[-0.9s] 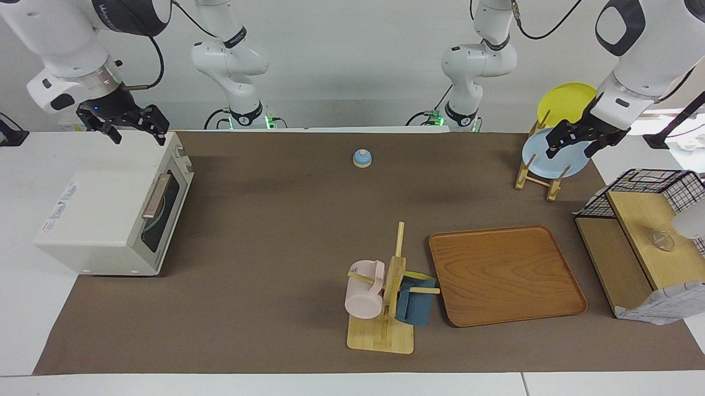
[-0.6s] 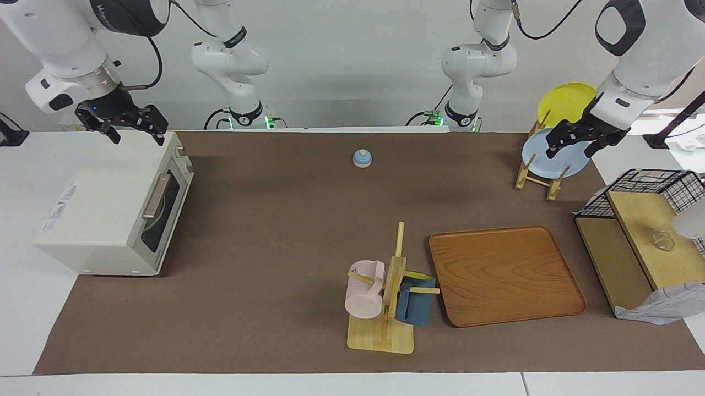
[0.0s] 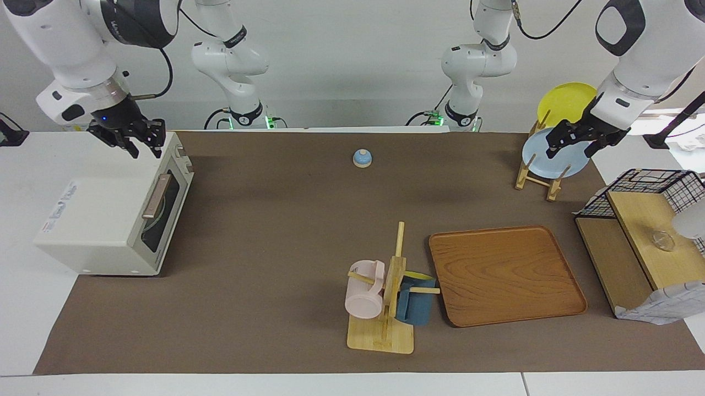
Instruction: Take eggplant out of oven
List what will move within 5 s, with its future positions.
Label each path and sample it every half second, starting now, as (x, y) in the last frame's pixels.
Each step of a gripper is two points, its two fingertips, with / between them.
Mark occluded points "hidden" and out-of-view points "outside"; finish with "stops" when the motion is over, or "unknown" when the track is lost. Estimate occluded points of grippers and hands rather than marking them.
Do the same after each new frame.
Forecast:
oven door: (163, 209) (163, 209) (163, 209) (178, 218) (198, 227) stops
green plate: hidden hidden hidden (146, 211) (154, 212) (157, 213) (164, 215) (160, 215) (211, 228) (326, 229) (336, 231)
purple eggplant: hidden hidden hidden hidden (145, 216) (149, 217) (151, 218) (148, 218) (198, 225) (316, 223) (333, 232)
left gripper: (136, 157)/(159, 156) (154, 184)/(164, 180) (157, 194)/(166, 188) (196, 209)/(204, 204) (225, 236)/(233, 231) (233, 241)/(243, 239) (187, 218)/(205, 218) (185, 222)/(198, 220) (240, 221)/(251, 218) (351, 229)/(364, 229) (346, 226)/(364, 230)
right gripper: (550, 155)/(588, 155) (550, 155)/(588, 155) (550, 155)/(588, 155) (550, 155)/(588, 155) (550, 155)/(588, 155) (550, 155)/(588, 155) (550, 155)/(588, 155) (550, 155)/(588, 155) (549, 155)/(588, 155) (542, 155)/(580, 155) (502, 172)/(537, 170)

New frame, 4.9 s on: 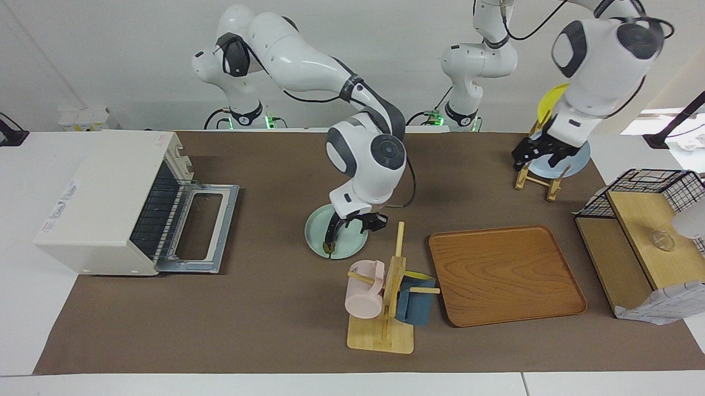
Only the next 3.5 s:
oven door: (199, 228) (199, 228) (198, 227) (187, 221) (163, 209) stops
purple eggplant: (333, 232) (333, 232) (333, 232) (333, 232) (344, 231) (395, 240) (491, 268) (512, 278)
left gripper: (347, 227)/(365, 231) (339, 224)/(362, 226) (330, 223)/(358, 222) (323, 227)/(347, 226) (336, 225)/(346, 224) (386, 233)/(396, 231) (480, 257)/(494, 255) (502, 262)/(529, 262)
right gripper: (517, 168)/(552, 166) (417, 197)/(448, 196) (330, 223)/(358, 222) (323, 227)/(347, 226) (336, 225)/(346, 224) (386, 233)/(396, 231) (480, 257)/(494, 255) (502, 262)/(529, 262)

